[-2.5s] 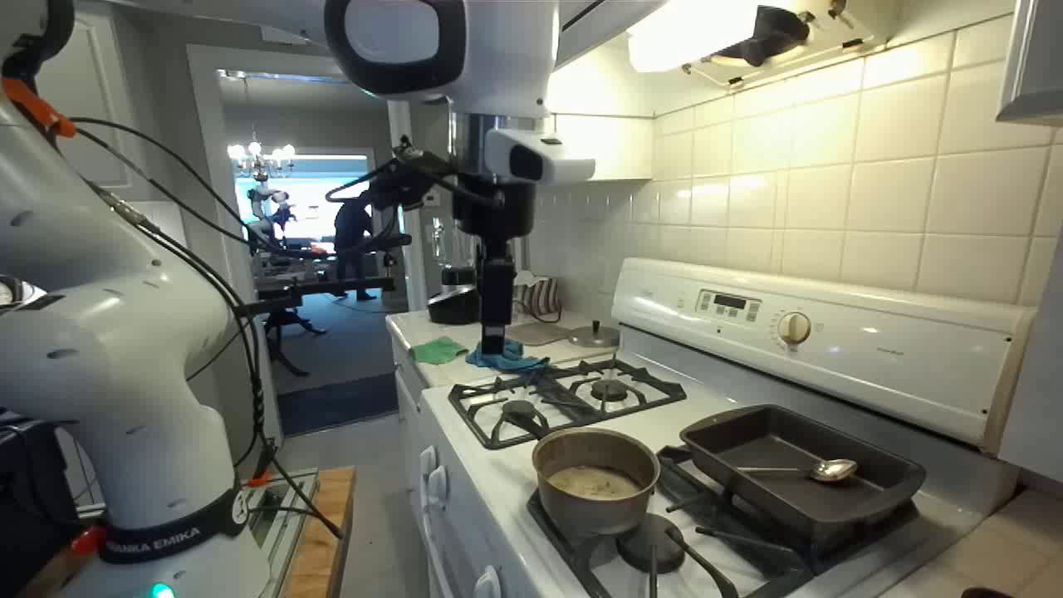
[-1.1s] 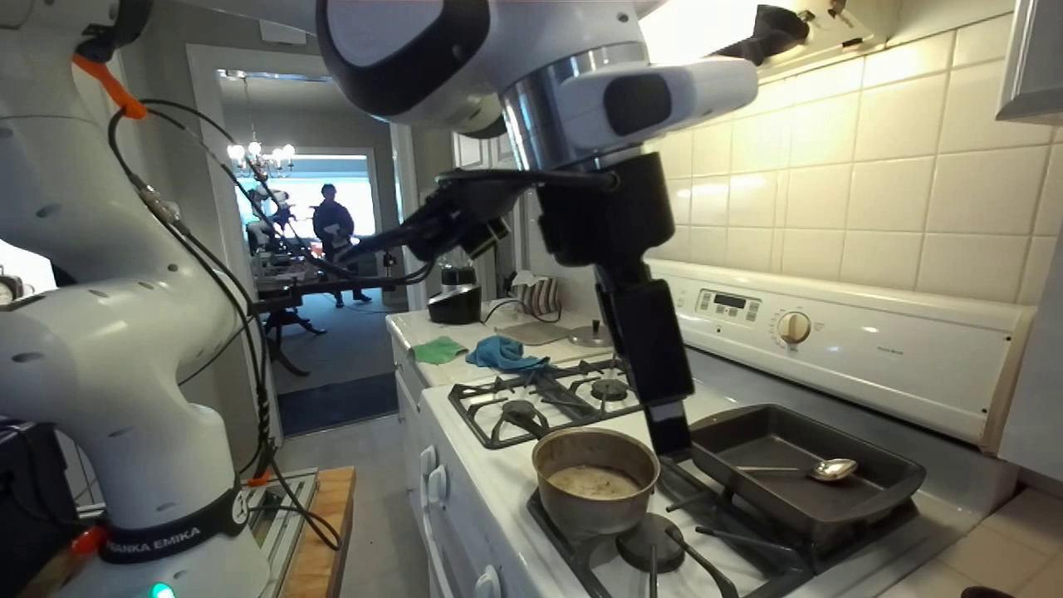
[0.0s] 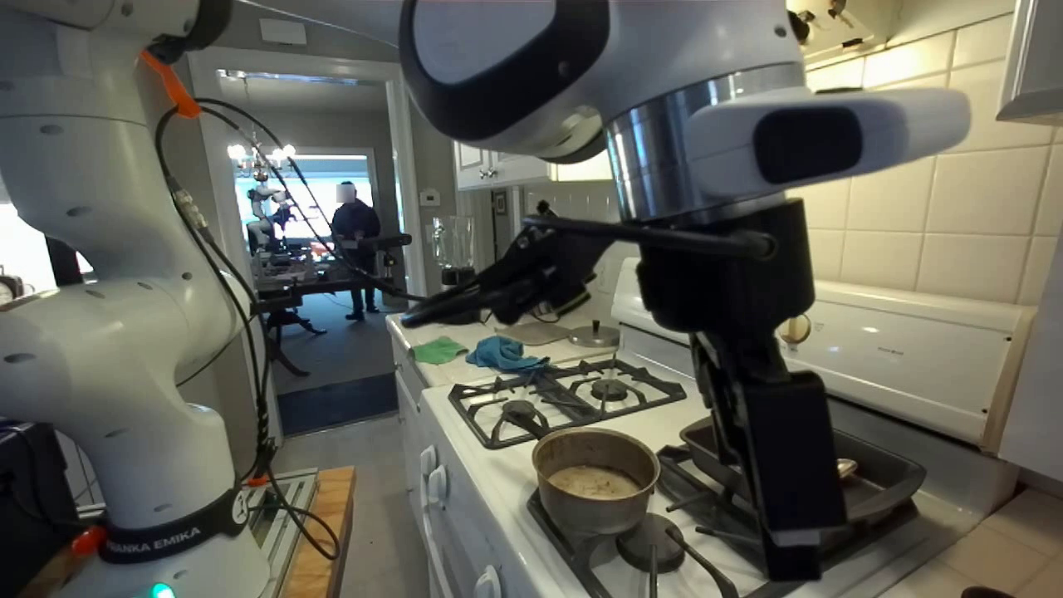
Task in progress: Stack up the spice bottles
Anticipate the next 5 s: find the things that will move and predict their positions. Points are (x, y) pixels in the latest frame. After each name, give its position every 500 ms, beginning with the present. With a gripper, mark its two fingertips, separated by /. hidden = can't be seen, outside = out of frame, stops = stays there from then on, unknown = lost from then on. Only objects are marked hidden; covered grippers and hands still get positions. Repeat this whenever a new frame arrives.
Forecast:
gripper: (787, 568)/(741, 464) outside/(859, 540) outside/(956, 594) outside outside outside outside outside outside outside outside

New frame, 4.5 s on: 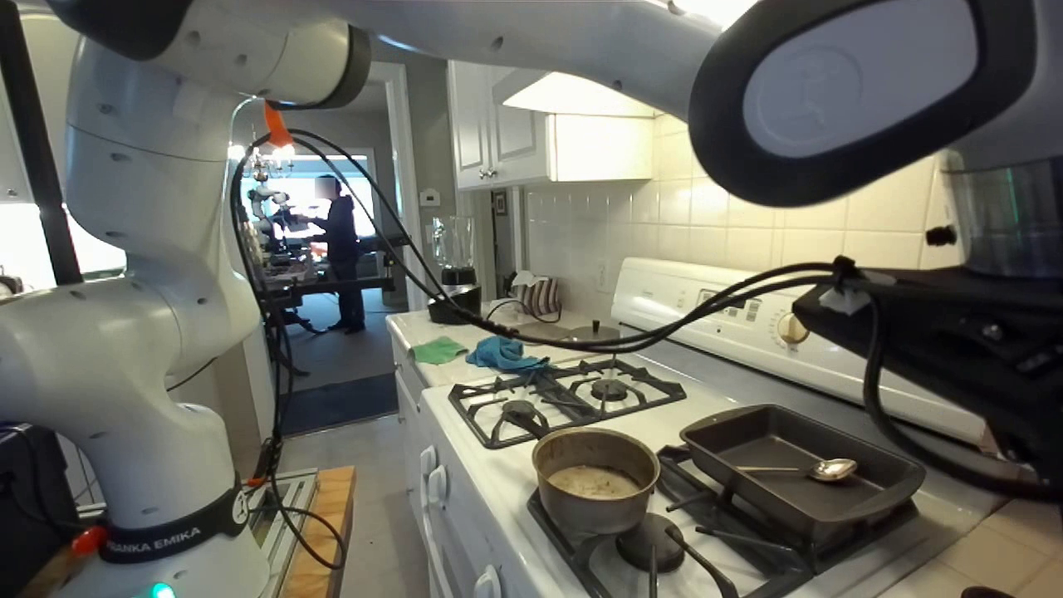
red-capped spice bottle: hidden hidden (1056, 525) (1034, 550) (1029, 553) (1024, 551) stops
gripper: outside outside outside/(1046, 447) outside/(1015, 470) outside/(1011, 471) outside/(1006, 467) outside/(997, 466) outside/(996, 465) outside/(966, 445) outside/(942, 426) (1030, 471)/(903, 399)

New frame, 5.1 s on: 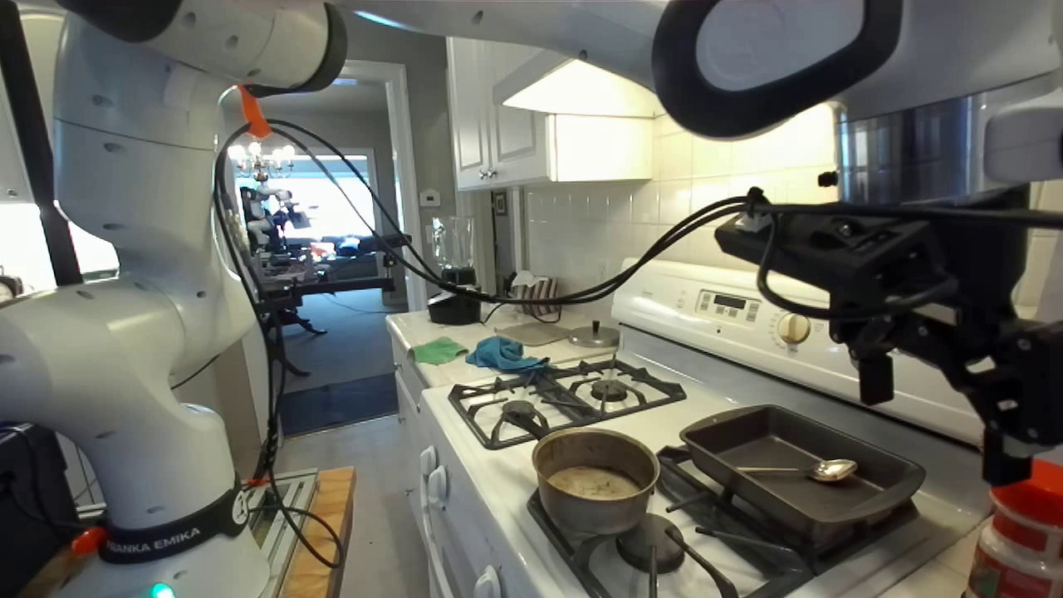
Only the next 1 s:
gripper: (996, 476)/(881, 403) (856, 490)/(788, 419) (760, 477)/(730, 415)

